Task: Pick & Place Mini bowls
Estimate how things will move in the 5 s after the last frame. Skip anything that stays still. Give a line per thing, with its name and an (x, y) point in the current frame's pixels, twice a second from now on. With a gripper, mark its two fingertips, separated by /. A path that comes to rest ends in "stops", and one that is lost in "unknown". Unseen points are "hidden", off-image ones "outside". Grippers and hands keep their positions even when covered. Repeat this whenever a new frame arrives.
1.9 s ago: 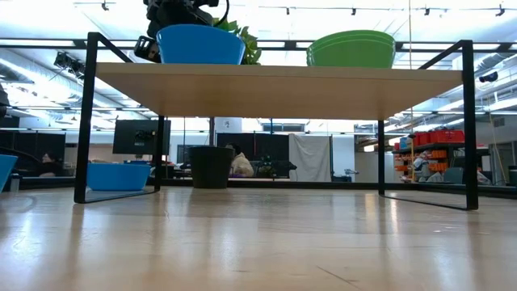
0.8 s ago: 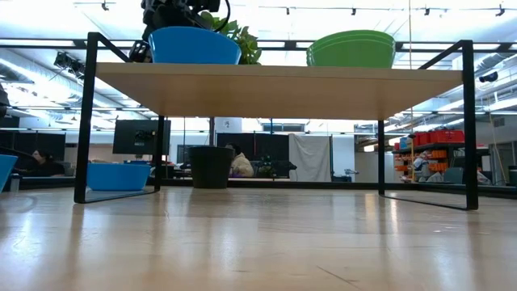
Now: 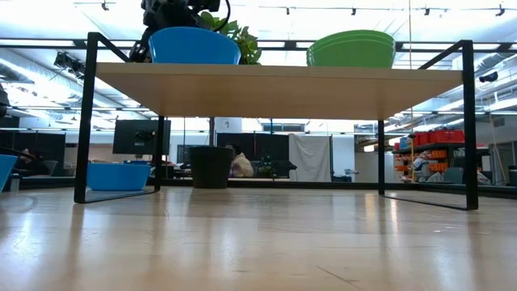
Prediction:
robot's left gripper: (172, 63)/(177, 55) (181, 40)/(184, 30) outside outside outside outside outside outside outside outside outside

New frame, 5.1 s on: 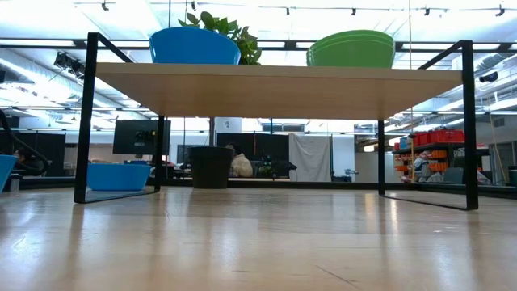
blue mini bowl: (2, 172) (2, 172) (2, 172) (2, 172) (1, 172) (0, 165) (1, 132) (1, 99) (18, 60) (45, 18) (103, 5)

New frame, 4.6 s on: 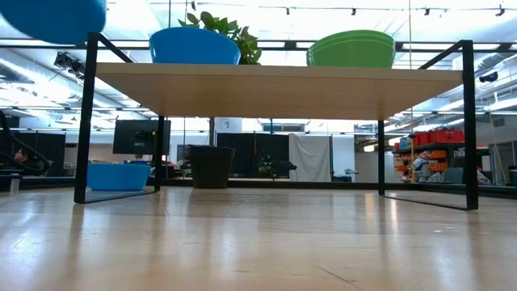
blue mini bowl: (50, 10) (116, 4) (172, 2) (186, 12) (194, 18) (194, 18) (191, 16) (194, 23) (197, 28) stops
robot's left gripper: outside outside outside outside (167, 11)/(167, 11) (164, 11)/(164, 11) (158, 7)/(158, 7) (165, 8)/(162, 7) (170, 9)/(163, 7) (165, 7)/(164, 7) (165, 7)/(164, 7)

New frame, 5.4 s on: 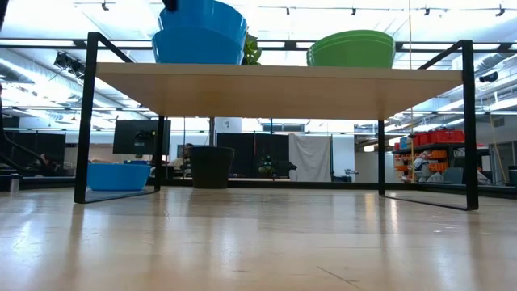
blue mini bowl: (203, 27) (200, 29) (198, 44) stops
robot's left gripper: (169, 15)/(169, 15) (167, 18)/(166, 18) (169, 18)/(162, 16) (170, 16)/(153, 11) outside outside outside (113, 27)/(102, 19) (129, 51)/(126, 47) (131, 62)/(133, 59) (129, 68)/(133, 66)

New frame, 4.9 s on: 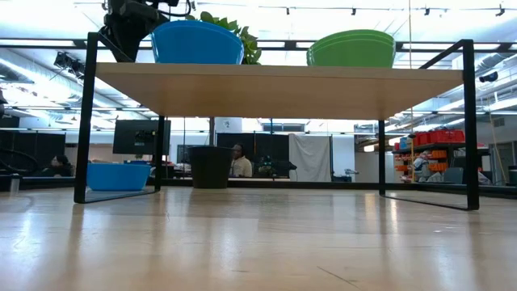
blue mini bowl: (115, 176) (115, 176) (115, 176) (115, 176) (115, 176) (115, 176) (115, 176) (114, 176) (108, 177) (108, 174) (108, 158)
robot's left gripper: (129, 67)/(133, 65) (108, 90)/(114, 89) (100, 112)/(108, 111) (104, 129)/(113, 128) (104, 148)/(114, 147) (99, 159)/(110, 158) (101, 159)/(109, 158) (103, 158)/(107, 158) (105, 158)/(105, 158) (106, 158)/(106, 158) (108, 142)/(108, 142)

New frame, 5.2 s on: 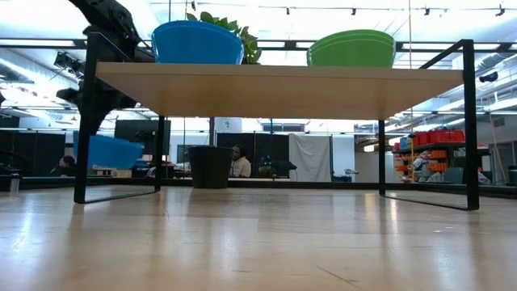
blue mini bowl: (107, 151) (103, 114) (122, 79) (147, 51) (173, 23) (191, 5) hidden hidden (207, 2) (206, 13) (206, 17)
robot's left gripper: (106, 131)/(106, 131) (96, 98)/(96, 98) (115, 71)/(115, 71) (131, 44)/(131, 44) (157, 32)/(157, 32) (165, 20)/(165, 20) outside outside (193, 1)/(193, 1) (199, 23)/(199, 23) (201, 29)/(201, 29)

